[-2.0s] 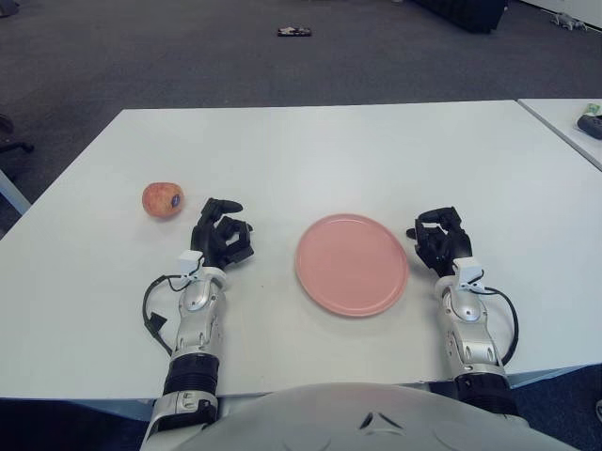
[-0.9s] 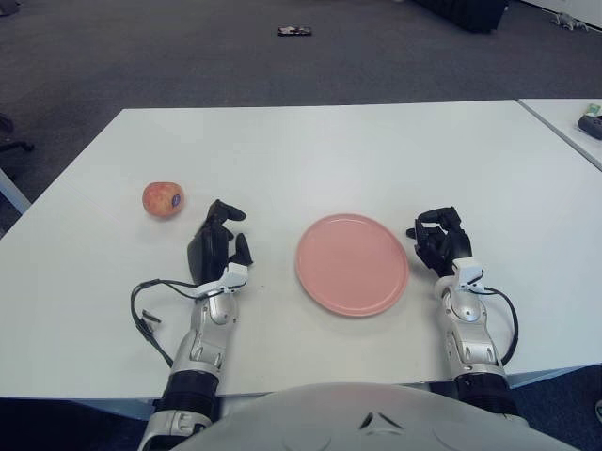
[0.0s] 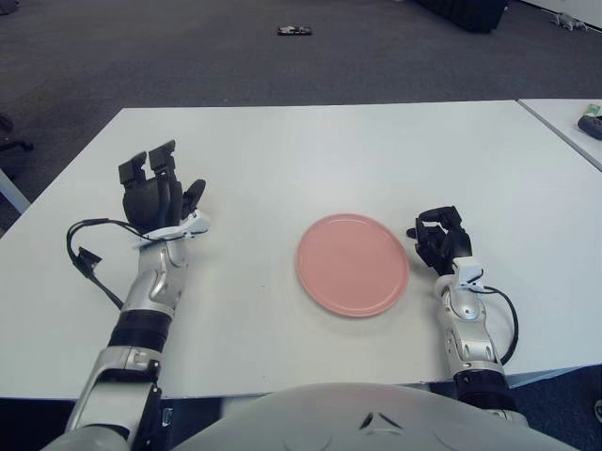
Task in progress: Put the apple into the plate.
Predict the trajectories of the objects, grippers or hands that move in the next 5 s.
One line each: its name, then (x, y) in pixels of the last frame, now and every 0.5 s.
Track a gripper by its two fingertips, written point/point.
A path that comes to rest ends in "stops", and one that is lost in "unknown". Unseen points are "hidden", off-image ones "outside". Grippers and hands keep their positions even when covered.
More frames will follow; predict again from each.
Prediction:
red apple: hidden (163, 200) (163, 200) (166, 198) (168, 198) (174, 197) (177, 195) hidden (182, 192) hidden hidden
left gripper: (202, 180)/(173, 142) (191, 190)/(151, 134) (192, 199)/(155, 139) (192, 207)/(161, 149) (198, 211)/(170, 155) (209, 206)/(182, 152) (213, 205)/(190, 152) (220, 202)/(201, 154) (216, 204)/(209, 170) (208, 207)/(216, 190) (205, 206)/(215, 195)

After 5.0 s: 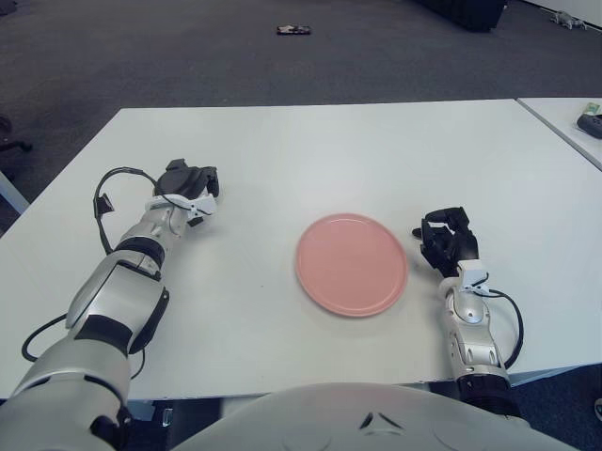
red apple: hidden (172, 193) (172, 193) hidden hidden hidden (187, 183) (187, 183) (187, 183) hidden (186, 184)
left gripper: (205, 206)/(215, 195) (205, 206)/(215, 196) (206, 205)/(216, 195) (209, 198)/(218, 190) (211, 188)/(223, 180) (219, 175)/(236, 172) (237, 173)/(255, 177) (246, 175)/(263, 181) (229, 172)/(247, 173) (224, 171)/(231, 148) (218, 179)/(226, 123)

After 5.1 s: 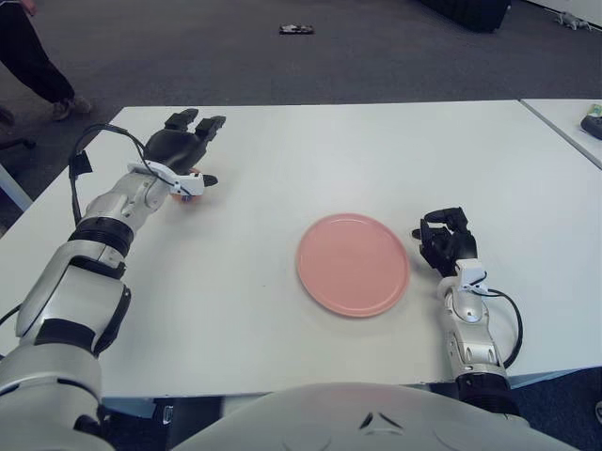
left gripper: (217, 180)/(225, 118) (204, 196)/(213, 131) (190, 210)/(197, 148) (186, 217)/(194, 156) (191, 219)/(196, 158) (204, 211)/(205, 150) (218, 201)/(216, 140) (226, 195)/(223, 134) (225, 193)/(221, 133) (219, 193)/(214, 133) (208, 193)/(201, 133)

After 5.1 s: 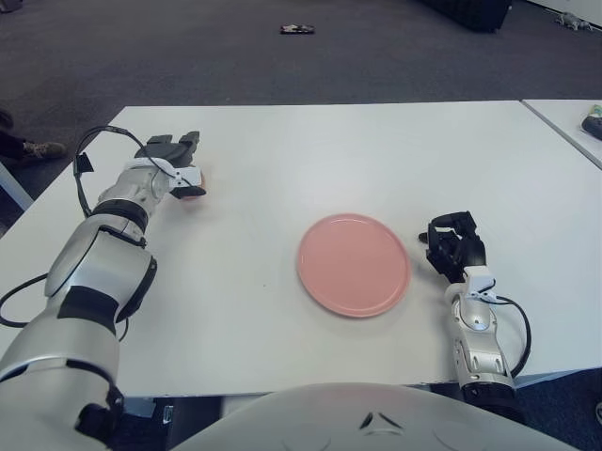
left gripper: (206, 193)/(198, 133) (209, 198)/(201, 142) (215, 201)/(207, 148) (223, 204)/(216, 153) (230, 206)/(224, 158) (230, 206)/(223, 162) (228, 206)/(219, 164) (209, 203)/(206, 171) (194, 201)/(197, 176) (188, 202)/(194, 177) (187, 201)/(194, 177)

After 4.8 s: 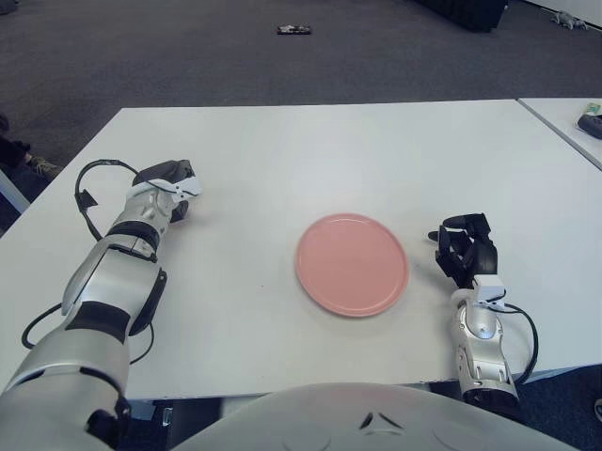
left gripper: (187, 202)/(194, 177) (186, 199)/(195, 178) (196, 185)/(202, 168) (206, 171)/(211, 156) (216, 158)/(223, 143) (226, 151)/(235, 137) (228, 165)/(239, 144) (220, 187)/(229, 142) (211, 194)/(217, 136) (200, 201)/(210, 141) (194, 209)/(208, 152)

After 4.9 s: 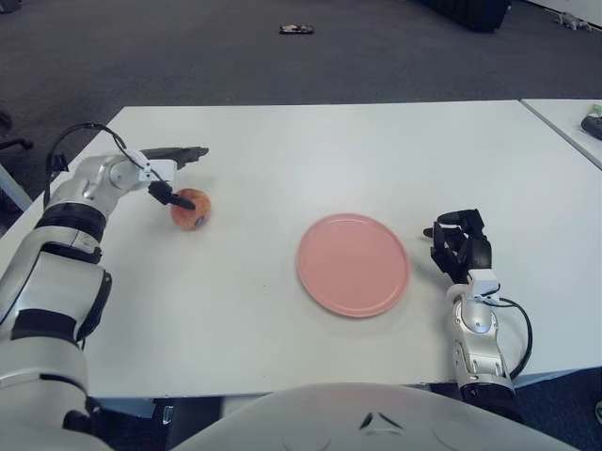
red apple: (191, 209) (187, 210) (190, 210) (190, 210) (192, 207) (199, 203) (201, 202) stops
left gripper: (195, 207)/(208, 150) (189, 216)/(209, 160) (179, 222)/(206, 164) (184, 226)/(210, 169) (202, 231)/(213, 175) (217, 227)/(221, 170) (221, 225)/(224, 168) (223, 224)/(227, 173) (221, 223)/(229, 194) stops

